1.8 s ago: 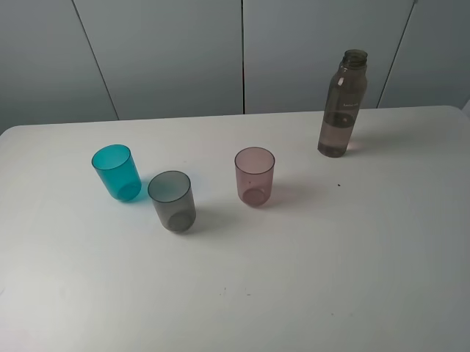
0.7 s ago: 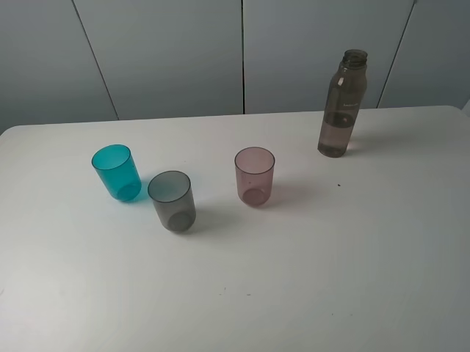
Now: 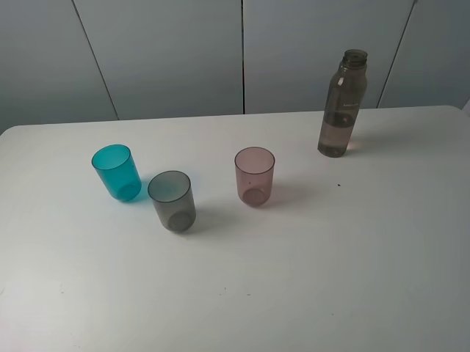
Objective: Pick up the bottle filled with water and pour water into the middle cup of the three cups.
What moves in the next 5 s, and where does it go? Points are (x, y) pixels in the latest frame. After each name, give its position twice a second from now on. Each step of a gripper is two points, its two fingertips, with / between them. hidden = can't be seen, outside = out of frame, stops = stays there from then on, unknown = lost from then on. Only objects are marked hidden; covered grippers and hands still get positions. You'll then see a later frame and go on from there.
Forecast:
black robot gripper: outside outside outside (399, 58)/(420, 48) (353, 127)/(369, 112) (332, 154)/(354, 141) (326, 141)/(351, 131) (321, 128)/(348, 121) (316, 127)/(346, 118) (313, 118)/(345, 111) (311, 113)/(345, 108)

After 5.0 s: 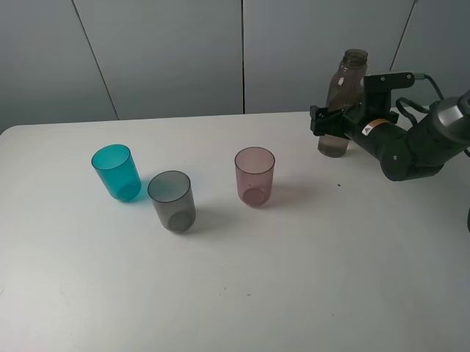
smoky brown transparent bottle: (342, 105) (342, 105) (343, 104) (344, 104) (329, 83) (308, 61) (303, 57) (268, 51) (234, 65) (216, 73) (203, 77)
black robot gripper: (311, 113)/(345, 108) (310, 112)/(345, 107) (316, 109)/(346, 107) (321, 106)/(347, 106) (304, 90)/(332, 85) (281, 70)/(310, 64) (276, 65)/(304, 59) (243, 65)/(269, 55) (212, 82)/(237, 63) (196, 91)/(218, 66) (184, 98)/(203, 69)

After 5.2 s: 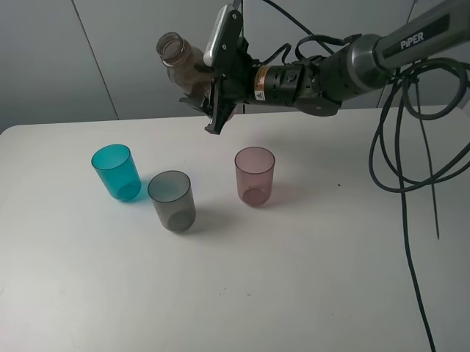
smoky brown transparent bottle: (198, 78) (199, 81) (200, 85) (190, 96) (191, 114) (193, 116) (194, 117) (192, 118) (192, 118) stops
black robot gripper: (180, 100)/(198, 70) (182, 102)/(198, 72) (186, 105)/(197, 74) (176, 118)/(183, 83) (179, 131)/(177, 95) (185, 132)/(174, 97) (189, 131)/(172, 98) (192, 128)/(170, 100) (193, 125)/(169, 100) (192, 123)/(167, 100) (192, 121)/(165, 100)

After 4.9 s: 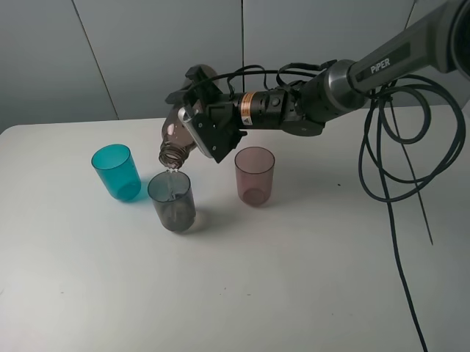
smoky brown transparent bottle: (189, 117) (186, 117) (182, 119) (178, 120) (174, 119) (172, 116) (171, 114) (177, 115) (193, 73) (258, 76) (323, 80)
black robot gripper: (192, 122)/(165, 100) (191, 120)/(162, 101) (189, 118)/(158, 104) (186, 116)/(154, 107) (184, 113)/(150, 106) (182, 108)/(146, 104) (181, 106)/(145, 101) (168, 125)/(151, 91) (173, 96)/(194, 67) (235, 93)/(260, 76) (297, 89)/(325, 84)

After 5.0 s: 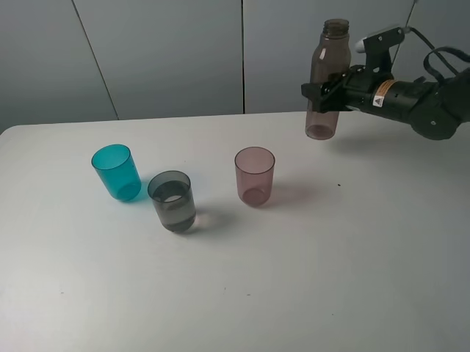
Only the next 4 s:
smoky brown transparent bottle: (328, 81) (328, 102) stops
black robot gripper: (302, 89)/(330, 85) (304, 107)/(331, 104) (302, 116)/(335, 108) (309, 129)/(342, 121) (372, 88)/(396, 77) outside outside outside outside

